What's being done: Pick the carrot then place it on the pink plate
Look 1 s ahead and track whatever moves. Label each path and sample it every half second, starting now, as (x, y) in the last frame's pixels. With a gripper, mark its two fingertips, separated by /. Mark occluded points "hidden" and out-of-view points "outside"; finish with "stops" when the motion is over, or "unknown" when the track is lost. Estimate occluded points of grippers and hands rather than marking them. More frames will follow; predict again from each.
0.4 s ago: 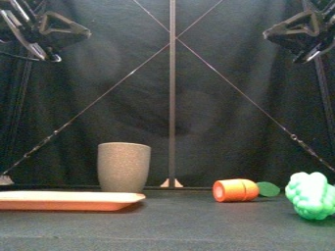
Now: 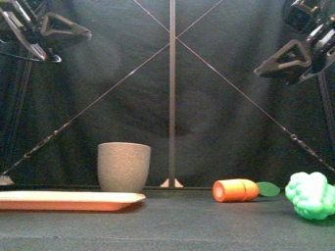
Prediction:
right gripper: (255, 71)/(256, 73) (243, 129)/(241, 127) (241, 166)/(237, 163)

